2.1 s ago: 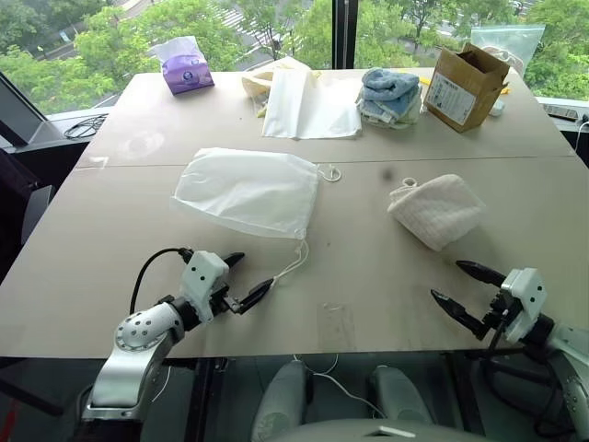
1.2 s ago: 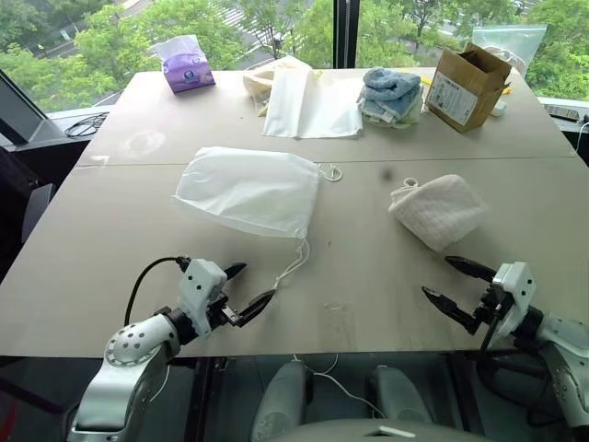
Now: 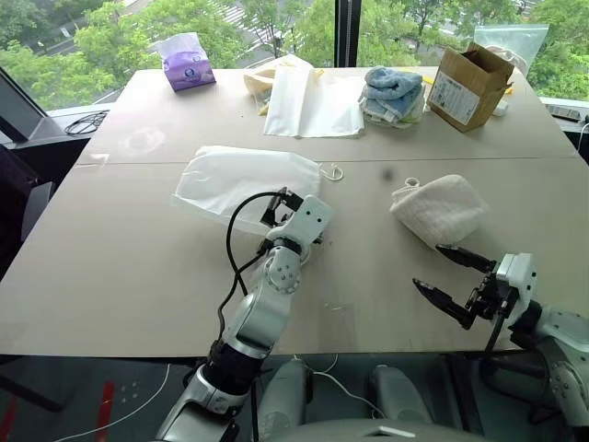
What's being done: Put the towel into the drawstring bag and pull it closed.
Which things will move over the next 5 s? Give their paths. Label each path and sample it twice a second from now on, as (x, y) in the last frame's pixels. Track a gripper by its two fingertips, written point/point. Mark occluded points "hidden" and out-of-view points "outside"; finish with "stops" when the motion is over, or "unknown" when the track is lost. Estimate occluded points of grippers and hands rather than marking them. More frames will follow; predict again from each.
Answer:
white drawstring bag: (250, 191) (245, 182) (238, 173) (251, 175) (265, 174) (272, 175) (275, 174) (286, 170) (289, 162) (283, 156) (281, 153)
beige towel: (438, 211) (438, 211) (438, 211) (431, 214) (424, 215) (427, 213) (417, 217) (382, 216) (343, 189) (326, 174) (314, 152)
left gripper: (285, 188)/(319, 207) (275, 186)/(299, 197) (270, 180)/(278, 182) (271, 179)/(277, 180) (285, 179)/(291, 180) (288, 189)/(294, 192) (288, 184)/(293, 187) (296, 170)/(300, 173) (313, 175)/(318, 179) (326, 176)/(329, 180) (333, 170)/(337, 174)
right gripper: (435, 246)/(412, 279) (453, 222)/(424, 252) (476, 184)/(438, 207) (450, 196)/(420, 214) (437, 204)/(409, 227) (432, 207)/(417, 219) (419, 217)/(414, 221) (390, 215)/(385, 221) (349, 189)/(344, 194) (335, 177)/(330, 181) (330, 160)/(326, 165)

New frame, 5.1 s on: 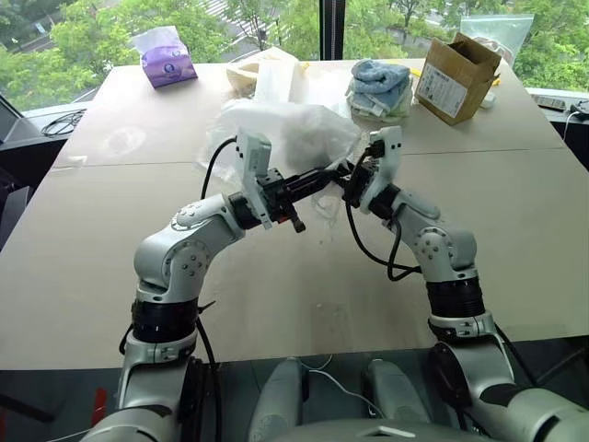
white drawstring bag: (281, 152) (294, 169) (304, 178) (317, 175) (322, 173) (322, 172) (320, 173) (315, 168) (311, 155) (318, 150) (325, 155)
beige towel: (311, 147) (316, 163) (319, 175) (332, 179) (336, 180) (336, 180) (336, 180) (335, 180) hidden hidden (324, 173)
left gripper: (335, 168)/(339, 173) (338, 173)/(342, 177) (349, 180)/(352, 185) (340, 167)/(344, 171) (334, 159)/(338, 163) (332, 158)/(336, 162) (331, 159)/(335, 164) (338, 186)/(344, 197) (333, 194)/(344, 212) (302, 132)/(316, 147) (298, 121)/(305, 138)
right gripper: (329, 157)/(325, 161) (332, 170)/(327, 175) (337, 180)/(331, 188) (357, 181)/(339, 196) (403, 189)/(380, 206) (396, 181)/(381, 200) (388, 169)/(382, 183) (390, 131)/(386, 135) (390, 100)/(386, 103) (393, 131)/(390, 135) (359, 138)/(355, 143)

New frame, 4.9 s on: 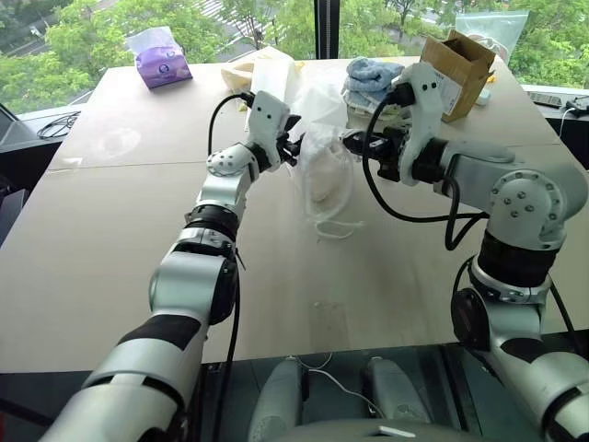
white drawstring bag: (322, 155) (338, 157) (337, 157) (339, 160) (341, 161) (344, 160) (344, 161) (343, 162) (345, 162) (346, 162) (332, 150)
left gripper: (301, 116)/(305, 134) (286, 140)/(305, 155) (318, 217)/(348, 245) (321, 239)/(349, 260) (322, 245)/(327, 248) (299, 225)/(308, 231) (322, 231)/(336, 242) (344, 238)/(364, 253) (337, 236)/(342, 239) (250, 203)/(255, 205) (185, 168)/(190, 169)
right gripper: (346, 135)/(342, 140) (411, 149)/(408, 154) (398, 162)/(394, 167) (398, 166)/(394, 171) (403, 170)/(399, 174) (416, 170)/(412, 175) (420, 171)/(416, 175) (424, 171)/(420, 176) (427, 171)/(423, 176) (432, 173)/(428, 177) (452, 168)/(448, 172)

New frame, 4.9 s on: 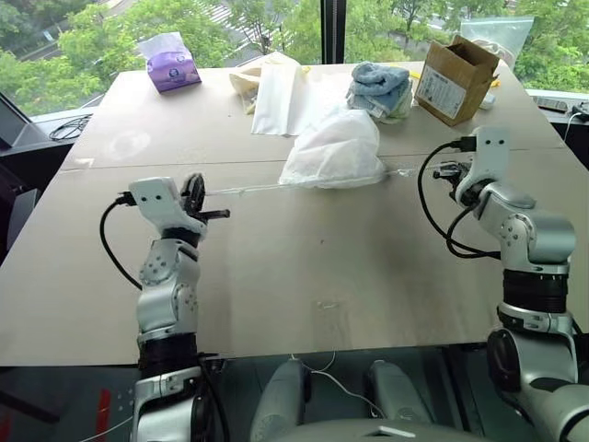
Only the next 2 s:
white drawstring bag: (334, 152) (327, 146) (326, 151) stops
left gripper: (195, 173)/(201, 174) (151, 154)/(156, 155) (163, 170)/(169, 171) (255, 210)/(267, 219) (243, 239)/(266, 262)
right gripper: (441, 168)/(437, 171) (489, 171)/(485, 174) (494, 185)/(489, 188) (449, 216)/(433, 225) (470, 245)/(445, 268)

